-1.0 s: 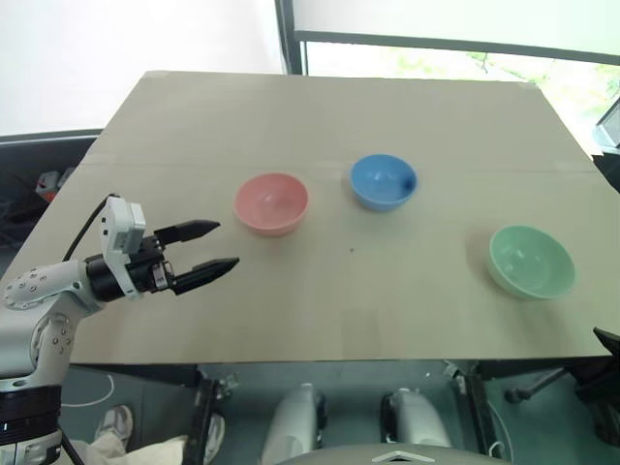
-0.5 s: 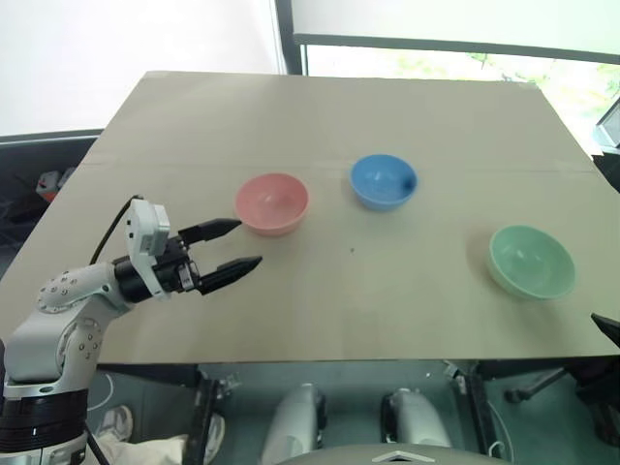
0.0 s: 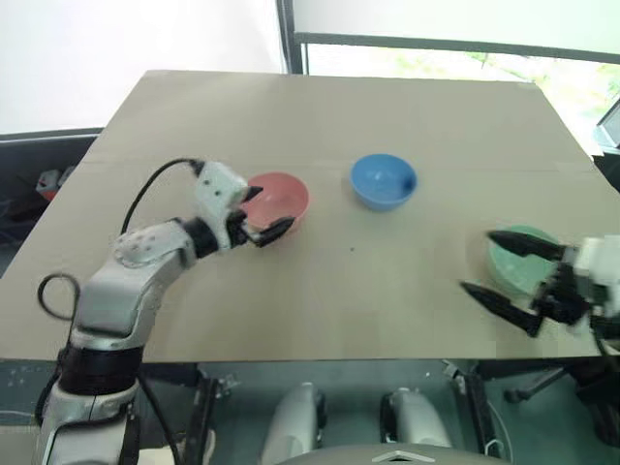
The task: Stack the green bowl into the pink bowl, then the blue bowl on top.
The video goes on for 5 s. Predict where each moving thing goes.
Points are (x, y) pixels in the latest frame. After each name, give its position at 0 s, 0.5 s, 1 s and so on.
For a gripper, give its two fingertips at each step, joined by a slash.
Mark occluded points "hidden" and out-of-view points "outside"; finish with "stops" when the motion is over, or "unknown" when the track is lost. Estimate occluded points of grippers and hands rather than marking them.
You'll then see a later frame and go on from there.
pink bowl: (271, 203) (271, 203) (294, 206) (339, 234) (376, 255) (372, 245) (369, 250) (365, 252) (364, 252) (360, 254) (356, 256)
green bowl: (531, 262) (531, 262) (531, 262) (531, 262) (532, 262) (532, 254) (464, 227) (366, 220) (364, 244) (360, 247) (356, 249)
blue bowl: (383, 181) (383, 181) (383, 181) (383, 181) (383, 181) (383, 181) (383, 181) (383, 181) (381, 181) (384, 178) (400, 172)
left gripper: (263, 188)/(294, 218) (260, 224)/(291, 245) (294, 230)/(308, 241) (342, 245)/(343, 264) (375, 234)/(373, 276) (343, 206)/(350, 249) (319, 210)/(328, 253) (295, 222)/(305, 261) stops
right gripper: (486, 233)/(459, 282) (440, 245)/(418, 294) (429, 250)/(406, 299) (443, 247)/(413, 289) (486, 243)/(445, 273) (511, 251)/(479, 267) (448, 241)/(429, 252) (357, 233)/(338, 255) (364, 212)/(350, 249) (389, 183)/(379, 210) (389, 200)/(386, 205)

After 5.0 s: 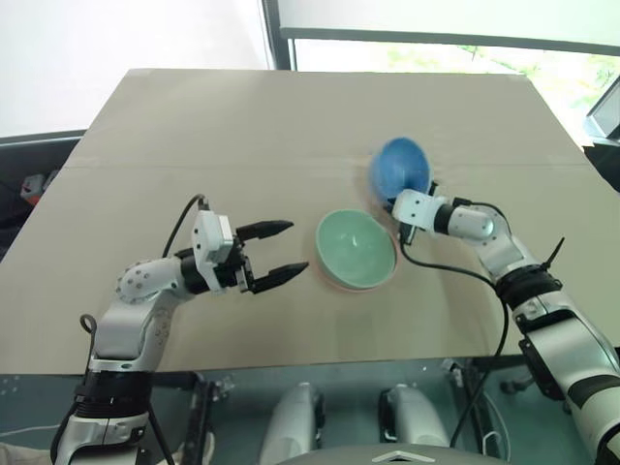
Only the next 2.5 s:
green bowl: (356, 249) (357, 249) (358, 249) (357, 244) (361, 242) (368, 251)
blue bowl: (400, 172) (383, 199) (365, 226) (364, 238) (363, 233) (372, 243)
left gripper: (294, 224)/(309, 264) (296, 223)/(311, 263) (299, 223)/(314, 262) (294, 232)/(312, 269) (242, 244)/(266, 277) (239, 229)/(263, 263)
right gripper: (389, 200)/(386, 205) (370, 223)/(364, 236) (351, 247)/(342, 267) (383, 226)/(369, 276) (492, 277)/(463, 313) (527, 272)/(489, 305)

